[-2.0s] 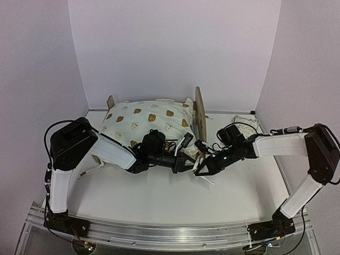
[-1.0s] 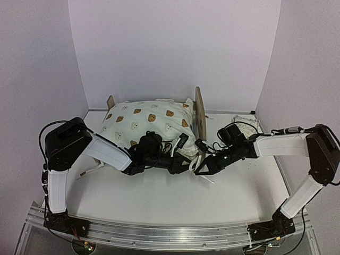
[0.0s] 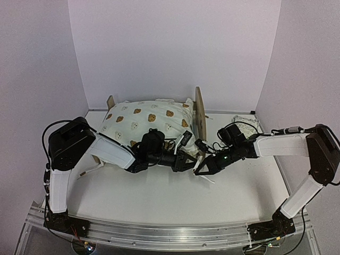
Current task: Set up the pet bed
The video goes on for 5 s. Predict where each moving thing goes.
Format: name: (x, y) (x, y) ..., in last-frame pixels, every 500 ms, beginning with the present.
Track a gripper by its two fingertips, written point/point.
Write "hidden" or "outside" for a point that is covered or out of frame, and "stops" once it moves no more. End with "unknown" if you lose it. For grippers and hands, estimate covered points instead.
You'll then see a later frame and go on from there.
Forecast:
robot's left gripper: (197, 162)/(199, 164) (198, 165)/(199, 165) (198, 165)/(198, 165) (198, 164)/(198, 164) (194, 166)/(194, 166) (188, 164)/(188, 164) (179, 161)/(179, 161) (191, 149)/(191, 149) (202, 129)/(202, 129) (193, 128)/(193, 128) (194, 131)/(194, 131)
robot's right gripper: (195, 173)/(196, 173) (195, 174)/(196, 174) (194, 175)/(198, 173) (198, 180)/(201, 179) (202, 181)/(202, 181) (205, 178)/(205, 178) (210, 178)/(210, 178) (211, 181)/(212, 181) (211, 184)/(211, 184) (211, 194)/(211, 194) (211, 198)/(212, 198)

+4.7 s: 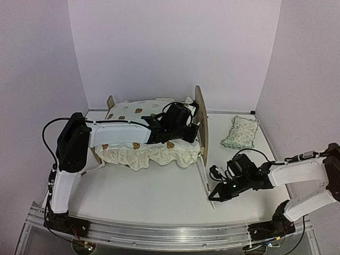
bear-print cushion with ties: (151, 133) (151, 133) (151, 133) (151, 133) (151, 133) (149, 136) (141, 143) (137, 147) (139, 145) (141, 142) (144, 139)
wooden pet bed frame: (154, 134) (154, 134) (154, 134) (154, 134) (154, 134) (152, 137) (150, 145) (151, 150) (153, 151) (156, 152) (159, 153)
robot's left gripper: (194, 130)/(194, 130) (193, 130)/(198, 132) (171, 114)/(188, 121) (119, 135)/(135, 138) (99, 156)/(112, 157) (90, 155)/(100, 153) (88, 149)/(97, 148) (87, 144)/(97, 142) (90, 148)/(98, 146) (100, 152)/(106, 150) (107, 138)/(113, 136)
robot's right gripper: (210, 199)/(210, 198) (209, 196)/(215, 195) (204, 162)/(215, 161) (192, 112)/(204, 112) (194, 90)/(200, 93) (200, 94)/(202, 95) (201, 110)/(203, 111) (203, 120)/(212, 122) (218, 103)/(223, 106) (210, 116)/(212, 119) (211, 129)/(212, 131)

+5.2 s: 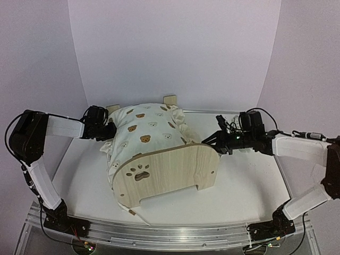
bear-print cushion with ties: (148, 138) (152, 138) (152, 138) (152, 138) (152, 138) (152, 138) (151, 138) (148, 139) (151, 141) (158, 141) (166, 137)
wooden pet bed frame: (159, 155) (151, 156) (151, 156) (151, 156) (151, 156) (151, 156) (148, 157) (142, 158) (144, 158) (149, 154) (159, 148)
robot's left gripper: (112, 134)/(118, 132) (115, 124)/(125, 122) (90, 117)/(110, 113) (90, 131)/(104, 128) (91, 137)/(100, 135) (102, 144)/(107, 145) (103, 146)/(108, 148) (101, 142)/(107, 145) (99, 131)/(108, 132) (101, 128)/(112, 128) (96, 115)/(108, 114)
robot's right gripper: (202, 144)/(204, 146) (188, 157)/(195, 159) (204, 124)/(213, 131) (193, 110)/(201, 114) (190, 109)/(199, 109) (188, 110)/(196, 108) (190, 108)/(193, 107) (195, 112)/(197, 111) (203, 118)/(205, 117) (217, 121)/(220, 121) (229, 131)/(232, 131)

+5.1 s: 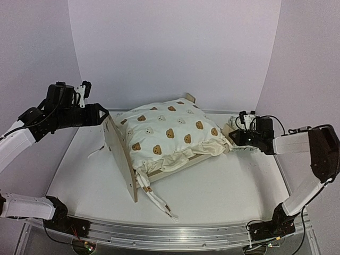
bear-print cushion with ties: (168, 135) (163, 139) (167, 141) (172, 137) (173, 137) (173, 137) (173, 137) (173, 137) (173, 136) (175, 136) (178, 136)
wooden pet bed frame: (162, 147) (161, 148) (164, 148) (168, 142) stops
robot's left gripper: (96, 115)/(108, 113) (97, 117)/(109, 115) (104, 119)/(116, 118) (116, 108)/(128, 108) (110, 110)/(127, 111) (91, 111)/(112, 110) (82, 127)/(101, 125) (79, 133)/(97, 132) (79, 134)/(97, 133) (91, 125)/(106, 124) (114, 120)/(124, 122)
robot's right gripper: (230, 134)/(233, 134) (224, 150)/(227, 150) (227, 158)/(231, 159) (231, 160)/(234, 161) (228, 148)/(243, 151) (175, 129)/(192, 130) (123, 159)/(139, 155) (116, 160)/(128, 158) (120, 159)/(122, 158) (134, 132)/(134, 131) (147, 114)/(147, 114)

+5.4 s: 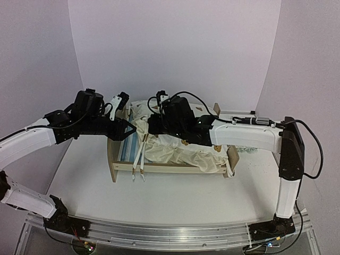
bear-print cushion with ties: (179, 135) (179, 135) (179, 135) (179, 135) (178, 136) (178, 136) (176, 136) (173, 136) (171, 136) stops
robot's left gripper: (128, 126)/(136, 130) (135, 136)/(142, 141) (138, 146)/(144, 149) (141, 147)/(141, 147) (132, 130)/(132, 130) (121, 119)/(121, 119) (117, 126)/(119, 127) (108, 128)/(123, 131) (99, 133)/(112, 135) (101, 137)/(109, 138) (105, 139)/(107, 139)
robot's right gripper: (150, 121)/(150, 121) (149, 120)/(149, 120) (149, 121)/(149, 121) (148, 122)/(149, 122) (148, 122)/(148, 122) (146, 126)/(146, 126) (144, 131)/(144, 131) (141, 138)/(141, 138) (126, 147)/(133, 147) (122, 172)/(130, 168) (113, 200)/(118, 193)

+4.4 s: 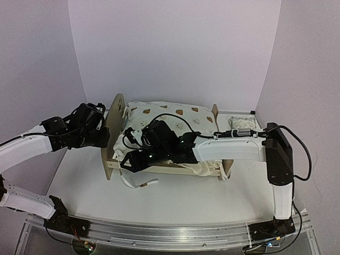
robot's left gripper: (100, 135)/(109, 137) (105, 139)/(107, 139) (106, 137)/(108, 137) (106, 137)/(108, 137) (106, 136)/(108, 136) (106, 131)/(108, 132) (106, 130)/(108, 130) (108, 131)/(110, 131) stops
robot's right gripper: (122, 166)/(130, 163) (111, 199)/(116, 192) (113, 199)/(117, 191) (111, 187)/(117, 179) (110, 174)/(117, 166) (109, 167)/(116, 160) (110, 166)/(117, 159) (122, 169)/(130, 162) (114, 169)/(121, 161) (110, 172)/(119, 160) (110, 173)/(116, 163)

